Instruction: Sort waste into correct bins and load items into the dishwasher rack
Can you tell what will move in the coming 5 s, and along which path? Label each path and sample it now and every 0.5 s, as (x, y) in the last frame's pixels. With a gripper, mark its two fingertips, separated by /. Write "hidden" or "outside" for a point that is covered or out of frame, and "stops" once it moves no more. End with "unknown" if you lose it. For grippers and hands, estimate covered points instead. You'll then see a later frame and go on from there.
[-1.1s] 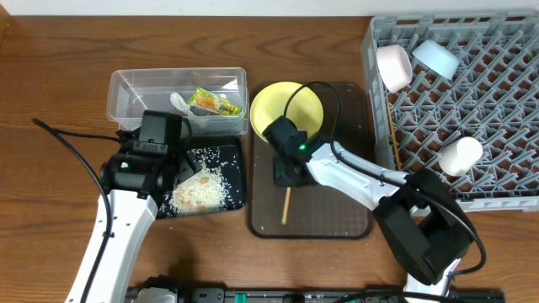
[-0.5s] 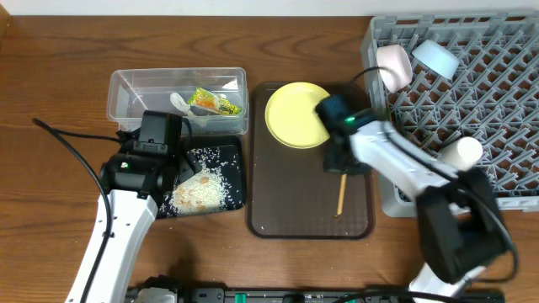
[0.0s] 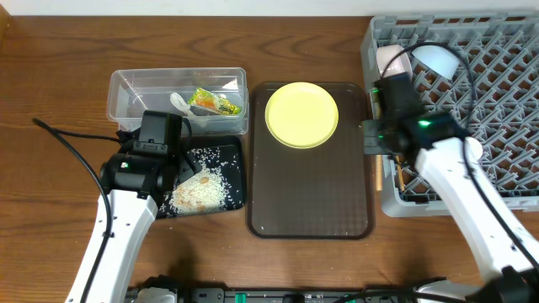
wooden chopstick: (377, 137) (399, 137) (401, 145) (397, 145) hidden hidden (397, 145) stops
yellow plate: (302, 115) (302, 115) (302, 115) (302, 115) (302, 115) (316, 109) (364, 97) (434, 88) (430, 106) stops
robot's left gripper: (146, 182)/(184, 160) (146, 182)/(184, 160) (146, 182)/(184, 160) (146, 182)/(184, 160) (146, 182)/(184, 160) (146, 182)/(184, 161) (146, 183)/(184, 161) (146, 183)/(184, 161) (146, 183)/(184, 161) (159, 153)/(200, 143) (165, 177)/(205, 172)
robot's right gripper: (380, 138)/(380, 138) (413, 135)/(413, 135) (395, 133)/(407, 132) (355, 95)/(367, 93) (332, 125)/(344, 125) (339, 128)/(339, 128) (417, 76)/(417, 76) (492, 77)/(492, 77) (451, 90)/(465, 89) (417, 91)/(444, 92) (405, 133)/(424, 135)

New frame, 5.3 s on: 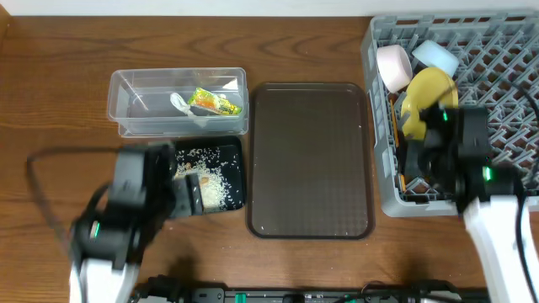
robot's left gripper: (159, 188)/(198, 185) (141, 195)/(191, 193) (142, 195)/(191, 193) (142, 195)/(191, 194) (142, 195)/(191, 194) (142, 195)/(191, 194) (142, 195)/(191, 194) (142, 197)/(191, 196) (138, 183)/(184, 179) (145, 171)/(190, 170) (148, 172)/(192, 172)
robot's right gripper: (398, 151)/(422, 153) (396, 181)/(442, 184) (395, 191)/(440, 195) (406, 175)/(455, 175) (401, 167)/(450, 164) (391, 175)/(438, 170) stops

